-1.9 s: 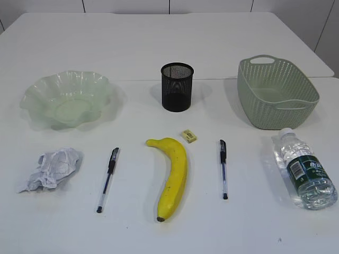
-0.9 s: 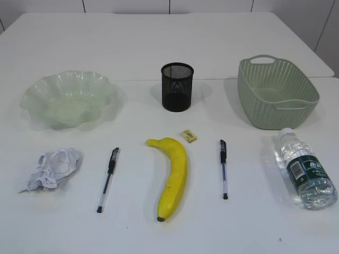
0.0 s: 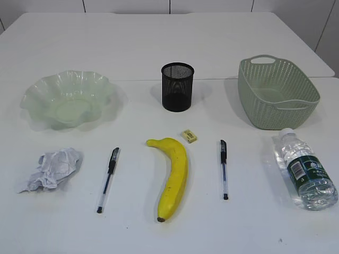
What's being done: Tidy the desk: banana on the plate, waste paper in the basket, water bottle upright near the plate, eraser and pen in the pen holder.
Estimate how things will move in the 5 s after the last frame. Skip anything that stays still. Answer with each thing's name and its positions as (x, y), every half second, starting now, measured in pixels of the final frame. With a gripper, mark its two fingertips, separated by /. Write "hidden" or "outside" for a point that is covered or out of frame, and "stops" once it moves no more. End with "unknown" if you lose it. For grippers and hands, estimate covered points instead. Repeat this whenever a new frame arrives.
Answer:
robot's left gripper: outside outside outside outside (97, 57)/(125, 54) (148, 99)/(174, 98) (169, 142)/(195, 142) (176, 160)/(201, 158) (176, 170)/(202, 168) (176, 176)/(201, 174) (181, 178)/(195, 176)

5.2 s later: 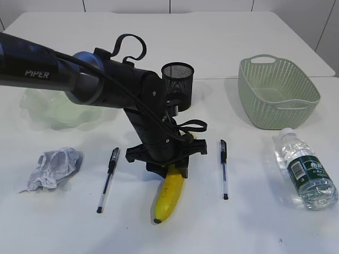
yellow banana: (172, 178) (170, 156) (140, 119) (97, 89) (74, 67) (84, 81) (84, 85) (83, 89) stops
robot's left gripper: (180, 179)/(194, 177) (181, 156)/(196, 155) (158, 116)/(172, 114) (91, 78)/(103, 71) (81, 64)/(90, 55) (91, 79)/(100, 71) (81, 83)/(93, 74) (86, 83)/(98, 73) (60, 56)/(77, 49) (18, 39)/(39, 38) outside

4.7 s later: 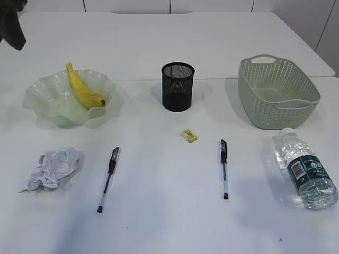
crumpled white paper: (53, 169) (53, 169) (53, 169) (53, 169) (54, 168) (55, 168) (55, 167) (55, 167) (56, 167) (57, 165) (54, 159)
robot's left gripper: outside/(17, 40) outside outside/(26, 169) (35, 158)/(62, 160) (41, 158)/(67, 159) (40, 156)/(66, 158) (37, 148)/(61, 151) (40, 157)/(60, 159) (46, 154)/(57, 155) (51, 155)/(51, 155) (48, 153)/(48, 153)

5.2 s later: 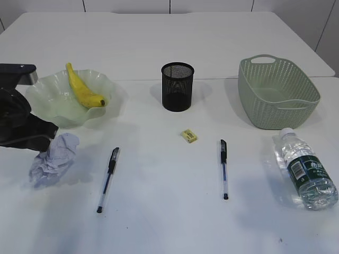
crumpled white paper: (53, 157) (56, 142) (90, 124) (124, 108) (159, 91) stops
robot's left gripper: (44, 144)/(44, 144) (41, 129)/(41, 129) (70, 108)/(70, 108) (121, 68)/(121, 68) (135, 71)/(135, 71) (135, 71)/(135, 71) (136, 70)/(136, 70) (136, 69)/(136, 69) (136, 69)/(136, 69) (136, 69)/(136, 69) (130, 68)/(142, 62)
robot's right gripper: outside outside outside outside (332, 93)/outside (258, 45)/(274, 72) (232, 45)/(243, 74) (178, 51)/(193, 79) (161, 49)/(176, 77) (162, 56)/(169, 70) (165, 62)/(166, 65)

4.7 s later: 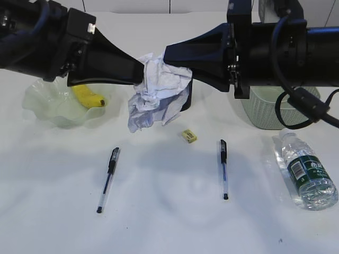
crumpled white paper: (160, 89) (160, 89) (160, 89) (160, 89) (164, 97) (190, 112) (244, 97) (266, 80) (274, 69) (275, 77) (272, 84)
robot's left gripper: (136, 68)/(136, 68) (125, 69)/(147, 58) (119, 66)/(143, 57) (21, 41)/(43, 30) outside outside outside outside outside stops
robot's right gripper: (164, 60)/(167, 66) (165, 63)/(166, 65) (165, 63)/(166, 65) (165, 61)/(166, 63) (165, 61)/(166, 63) (185, 96)/(187, 97) (240, 81)/(242, 81) (259, 53)/(261, 54) (267, 52)/(268, 52) (266, 62)/(275, 61) (267, 62)/(286, 60)

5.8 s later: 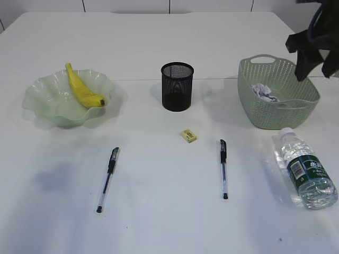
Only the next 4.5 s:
clear water bottle with green label: (307, 170) (307, 170) (307, 170) (307, 170) (307, 170) (307, 170) (308, 168) (310, 161) (317, 157) (328, 158)
robot's right gripper: (300, 75)/(323, 72) (308, 111)/(331, 106) (288, 132)/(314, 127) (282, 143)/(310, 139) (286, 146)/(314, 143) (282, 151)/(309, 147) (281, 152)/(302, 150) (283, 149)/(302, 147) (290, 135)/(309, 134) (310, 129)/(332, 128)

